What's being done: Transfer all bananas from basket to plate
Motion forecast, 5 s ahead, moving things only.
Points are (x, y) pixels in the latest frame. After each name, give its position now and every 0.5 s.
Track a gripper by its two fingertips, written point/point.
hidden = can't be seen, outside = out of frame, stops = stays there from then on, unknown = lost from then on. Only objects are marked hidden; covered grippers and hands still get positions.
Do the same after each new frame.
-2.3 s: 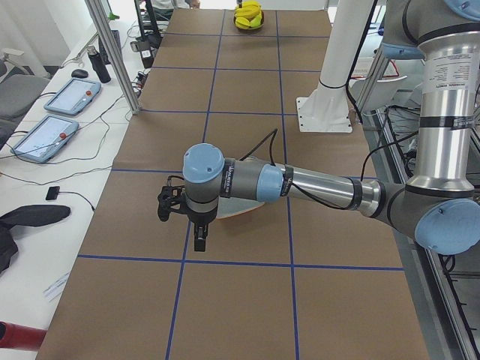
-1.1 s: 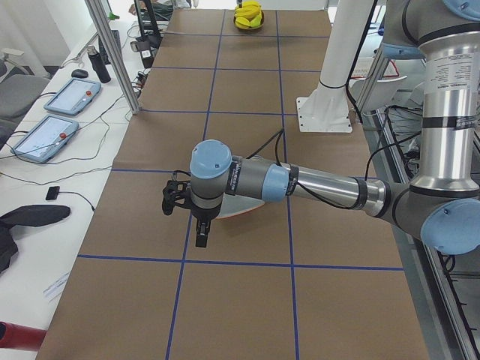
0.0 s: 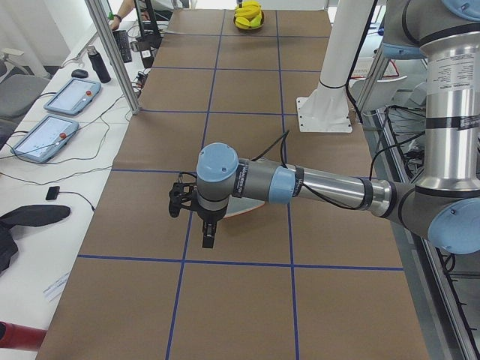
robot's right gripper: (240, 8)/(240, 3) (240, 7)/(240, 2) (234, 1)/outside outside outside (250, 2)/outside (252, 4)/(251, 1) stops

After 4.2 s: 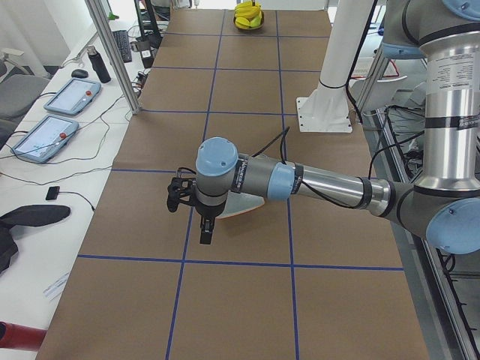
curved yellow banana: (249, 6) hidden hidden hidden hidden (216, 2) (218, 16) (221, 33) (225, 46) (230, 53) (233, 52)
robot's left gripper: (205, 240)/(208, 213) (205, 240)/(208, 213) (205, 239)/(209, 212) (205, 239)/(209, 212) (204, 234)/(208, 207) (198, 197)/(198, 170) (198, 142)/(196, 119) (208, 110)/(206, 90) (206, 104)/(206, 83) (210, 91)/(208, 70) (217, 75)/(210, 55)
robot's right gripper: (253, 6)/(252, 4) (253, 6)/(252, 4) (250, 1)/(250, 0) outside outside outside (224, 15)/(223, 16) (226, 33)/(227, 33) (231, 49)/(231, 49) (237, 56)/(236, 56) (240, 56)/(240, 57)

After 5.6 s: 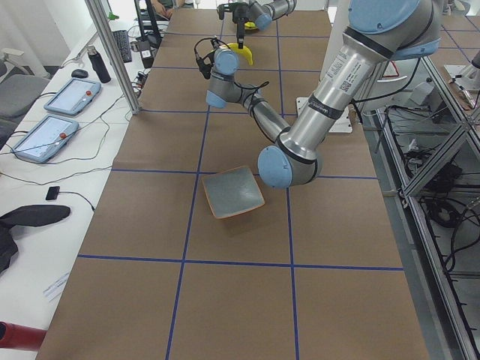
curved yellow banana: (236, 51) (239, 50) (240, 51) (241, 51) (242, 52) (243, 52) (243, 52) (236, 93) (229, 133) (225, 165) (226, 174)
robot's left gripper: (224, 64)/(215, 45) (227, 61)/(219, 42) (232, 61)/(224, 41) (234, 59)/(227, 41) (234, 58)/(228, 41) (233, 54)/(230, 45) (233, 57)/(231, 48) (227, 88)/(224, 79) (215, 140)/(212, 132) (217, 177)/(214, 169) (221, 189)/(217, 182)
robot's right gripper: (240, 49)/(240, 52) (243, 48)/(243, 52) (247, 49)/(245, 53) (247, 50)/(246, 54) (248, 50)/(246, 54) (248, 49)/(245, 54) (247, 42)/(243, 50) (240, 36)/(237, 43) (230, 32)/(230, 37) (224, 29)/(226, 32) (223, 30)/(226, 33)

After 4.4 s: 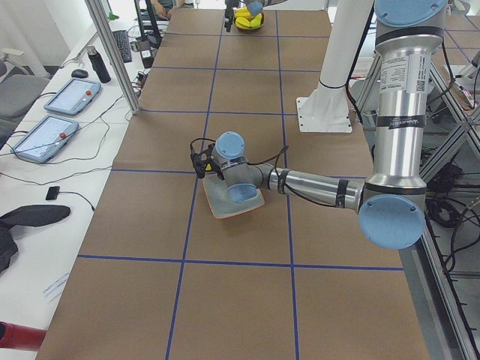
curved yellow banana: (224, 163) (226, 172) (227, 180) (228, 189) (228, 189) (228, 189) (228, 189) (228, 189) hidden hidden hidden
robot's left gripper: (216, 171)/(213, 162) (220, 187)/(216, 180) (223, 194)/(219, 187) (226, 200)/(222, 193) (229, 206)/(220, 190) (224, 198)/(215, 179) (218, 184)/(209, 163) (216, 184)/(208, 162) (208, 203)/(206, 178) (207, 225)/(208, 200) (208, 226)/(209, 201)
robot's right gripper: (226, 28)/(227, 32) (223, 29)/(226, 32) (223, 30)/(226, 33) (223, 30)/(226, 33) (223, 30)/(226, 33) (224, 30)/(227, 33) (226, 23)/(229, 24) (229, 15)/(230, 13) (236, 7)/(235, 2) (246, 8)/(244, 2) (252, 12)/(248, 6)

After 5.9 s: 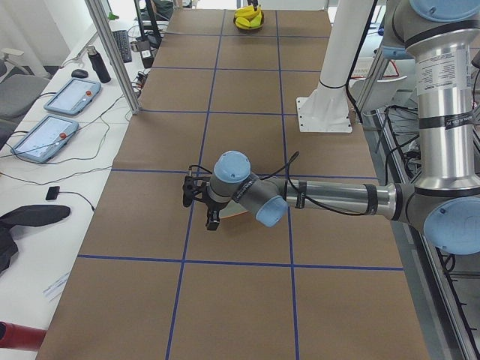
straighter yellow banana: (247, 11) (247, 11) (247, 11) (247, 11) (247, 11) (246, 11) (242, 8) (238, 5) (233, 6) (225, 12) (218, 17)
robot's left gripper: (208, 225)/(209, 200) (208, 225)/(209, 200) (208, 224)/(209, 199) (208, 224)/(209, 200) (208, 224)/(210, 200) (209, 225)/(210, 200) (208, 224)/(210, 200) (209, 224)/(210, 199) (207, 217)/(207, 193) (194, 181)/(191, 157) (195, 130)/(192, 108)
robot's right gripper: (255, 11)/(250, 6) (257, 12)/(252, 7) (258, 13)/(252, 7) (258, 13)/(253, 9) (258, 14)/(254, 10) (257, 14)/(255, 12) (254, 13)/(252, 11) (251, 7)/(248, 5) outside (231, 3)/(229, 2) (229, 16)/(227, 15)

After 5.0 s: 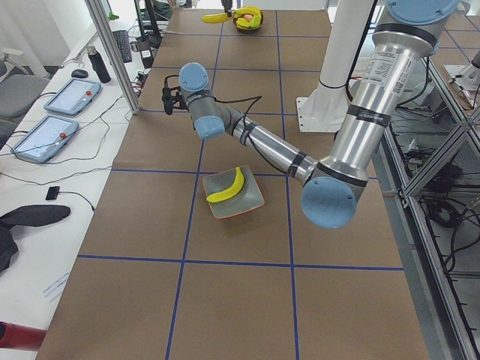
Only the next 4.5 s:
straighter yellow banana: (217, 18) (224, 38) (229, 45) (233, 52) (238, 57) (240, 57) (242, 56) stops
robot's left gripper: (196, 125)/(194, 103) (210, 90)/(207, 70) (219, 76)/(214, 56) (227, 70)/(221, 51) (233, 68)/(225, 49) (234, 68)/(227, 49) (233, 69)/(228, 49) (236, 68)/(231, 48) (237, 66)/(232, 47) (238, 64)/(234, 48)
robot's right gripper: (230, 18)/(227, 17) (235, 38)/(233, 37) (243, 48)/(241, 48) (248, 54)/(245, 54) (251, 56)/(247, 57) (254, 56)/(250, 57) (257, 55)/(253, 56) stops

